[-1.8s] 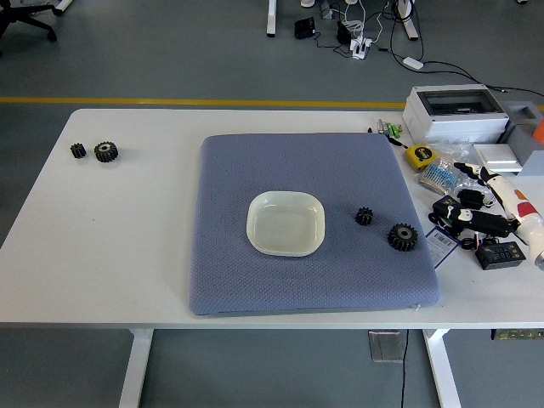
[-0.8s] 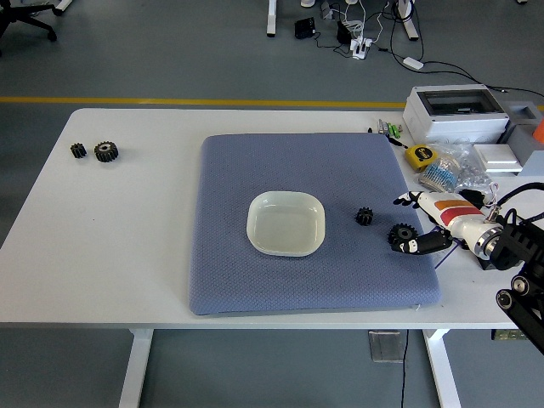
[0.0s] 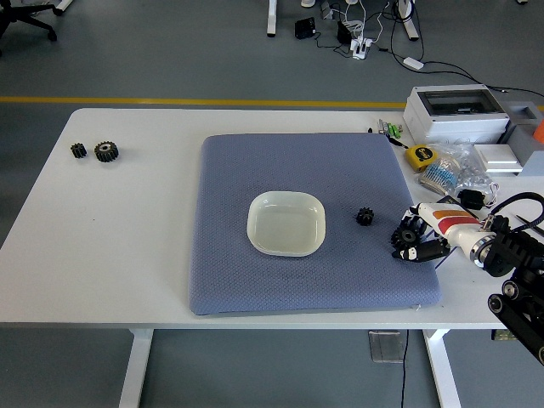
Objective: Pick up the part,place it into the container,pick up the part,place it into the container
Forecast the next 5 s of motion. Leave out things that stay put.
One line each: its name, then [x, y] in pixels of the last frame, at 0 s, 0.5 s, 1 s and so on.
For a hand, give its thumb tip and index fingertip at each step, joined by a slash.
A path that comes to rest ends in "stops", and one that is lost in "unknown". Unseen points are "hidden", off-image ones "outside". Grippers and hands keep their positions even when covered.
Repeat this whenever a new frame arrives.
large black gear: [405, 238] [411, 237] [393, 212] [325, 212] [296, 221] [286, 227] stops
small black gear: [365, 216] [365, 216] [365, 216] hidden hidden hidden [365, 216] [365, 216] [364, 217] [353, 201] [309, 206]
five-fingered robot hand: [393, 254]/[401, 224] [398, 250]/[408, 223] [381, 226]/[389, 198] [317, 229]/[318, 197] [292, 236]/[281, 194] [295, 231]/[276, 175] [328, 225]/[316, 168] [357, 236]/[358, 203] [359, 227]/[366, 208] [349, 209]/[354, 191] [305, 215]/[309, 196]

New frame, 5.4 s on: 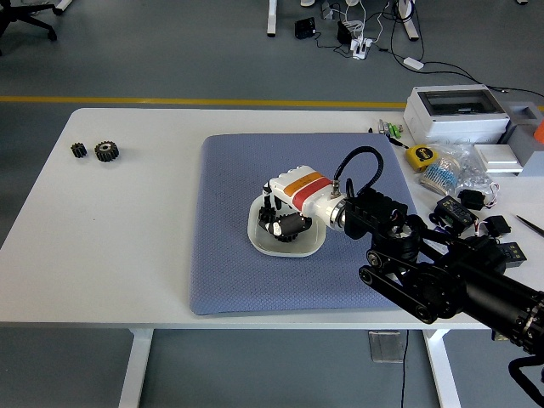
small black gear: [267, 215] [287, 219] [287, 223] stops
five-fingered robot hand: [264, 226]/[267, 206] [283, 229]/[286, 211] [282, 233]/[285, 212] [275, 219]/[277, 193] [288, 154]/[294, 111] [355, 82]/[363, 43] [407, 108]/[401, 107] [399, 162]/[374, 185] [390, 174]/[358, 201] [394, 170]/[361, 197] [455, 164]/[413, 185]

